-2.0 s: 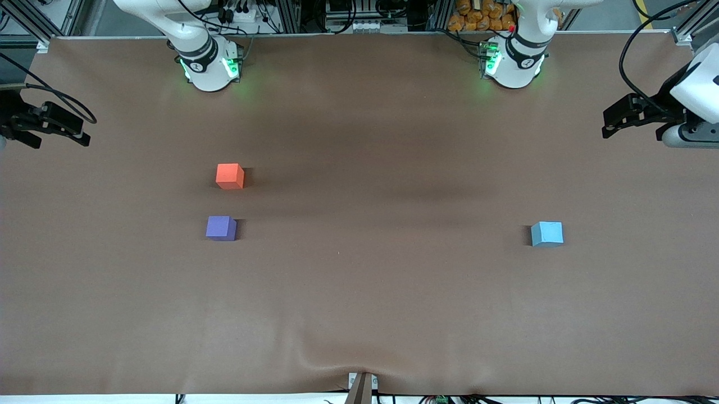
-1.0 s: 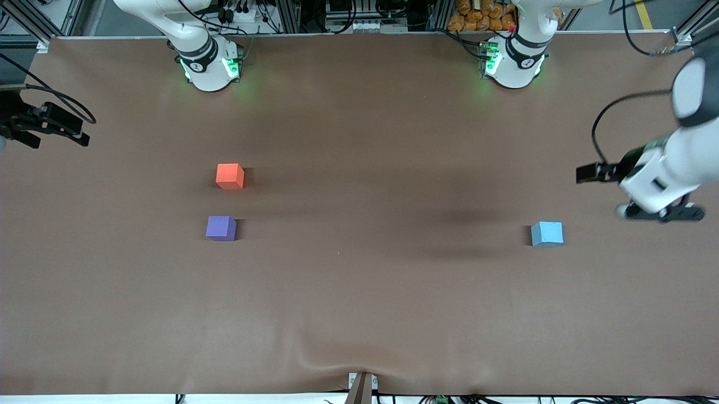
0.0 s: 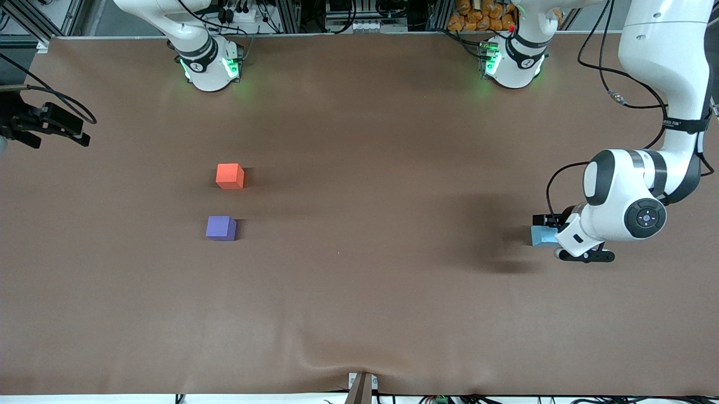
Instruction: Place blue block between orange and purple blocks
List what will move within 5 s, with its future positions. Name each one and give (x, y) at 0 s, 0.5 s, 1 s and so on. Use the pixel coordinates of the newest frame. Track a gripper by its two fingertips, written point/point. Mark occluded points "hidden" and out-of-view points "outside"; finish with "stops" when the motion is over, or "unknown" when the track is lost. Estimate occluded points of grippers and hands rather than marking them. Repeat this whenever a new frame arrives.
blue block: (547, 233) (547, 233) (549, 235) (550, 240) (510, 226) hidden hidden hidden (356, 174) stops
robot's left gripper: (538, 221)/(570, 222) (536, 231)/(566, 231) (535, 232)/(558, 232) (546, 236)/(568, 237) (478, 212)/(500, 212) (393, 178)/(414, 178) (350, 172)/(369, 171) (339, 176)/(369, 174) (406, 192)/(443, 186) (479, 199)/(519, 196) (539, 184)/(583, 183)
robot's right gripper: (42, 144)/(87, 142) (42, 144)/(87, 142) (41, 144)/(86, 143) (42, 144)/(87, 143) (41, 144)/(85, 142) (46, 148)/(90, 146) (59, 153)/(102, 151) (88, 157)/(130, 152) (152, 161)/(190, 157) (248, 168)/(284, 165) (315, 182)/(347, 180)

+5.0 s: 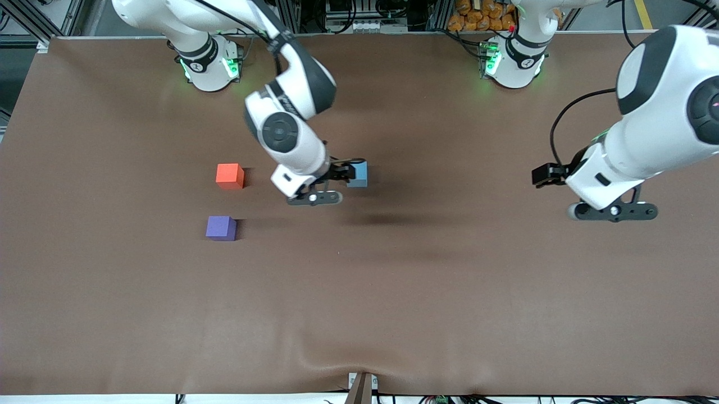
blue block: (356, 174) (356, 174) (356, 174) (356, 174) (349, 180) (285, 196) (233, 196) (223, 196) stops
robot's left gripper: (539, 183)/(583, 183) (587, 164)/(634, 163) (610, 142)/(659, 142) (617, 131)/(664, 131) (614, 133)/(662, 132) (600, 142)/(647, 137) (596, 146)/(642, 144) (600, 145)/(648, 145) stops
robot's right gripper: (316, 182)/(347, 180) (333, 174)/(363, 172) (341, 170)/(371, 168) (345, 174)/(371, 173) (343, 177)/(361, 178) (269, 196)/(287, 195) (219, 195)/(236, 194) (211, 194)/(227, 193) (211, 195)/(227, 195) (213, 198)/(229, 198) (214, 200)/(230, 200)

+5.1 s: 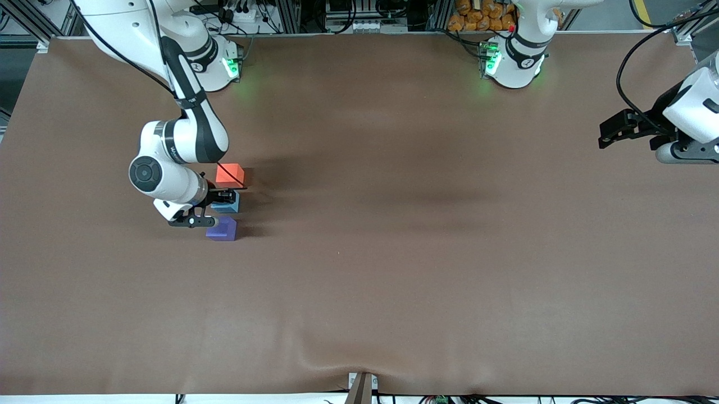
robot's right gripper: (214, 200)/(230, 200) (214, 201)/(230, 201) (213, 201)/(232, 201) (206, 197)/(235, 197) (157, 200)/(190, 200) (80, 188)/(115, 193) (42, 179)/(83, 185) (19, 158)/(63, 162) (1, 135)/(50, 140) (10, 123)/(60, 127) (8, 125)/(58, 129)

